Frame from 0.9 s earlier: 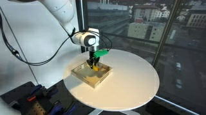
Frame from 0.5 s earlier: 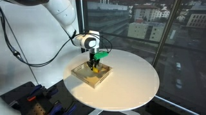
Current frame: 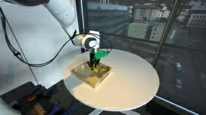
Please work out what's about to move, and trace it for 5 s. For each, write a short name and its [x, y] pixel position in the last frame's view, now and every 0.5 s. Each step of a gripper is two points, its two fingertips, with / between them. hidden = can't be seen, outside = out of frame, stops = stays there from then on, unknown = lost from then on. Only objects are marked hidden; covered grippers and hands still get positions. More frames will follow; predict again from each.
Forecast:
yellow banana: [95, 69] [95, 69] [93, 72] [91, 74] stops
gripper: [95, 69]/[92, 70] [95, 69]/[92, 70] [95, 69]/[92, 70] [97, 67]/[90, 70] [97, 67]/[90, 70] [98, 65]/[91, 68] [98, 61]/[91, 64] [97, 59]/[88, 61] [95, 58]/[86, 59] [94, 57]/[84, 57] [94, 55]/[84, 55]

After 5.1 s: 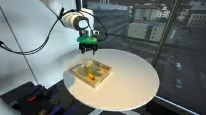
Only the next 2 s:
gripper: [94, 55]/[84, 54] [93, 50]/[83, 49] [91, 47]/[82, 46] [90, 47]/[80, 45] [89, 47]/[80, 45]

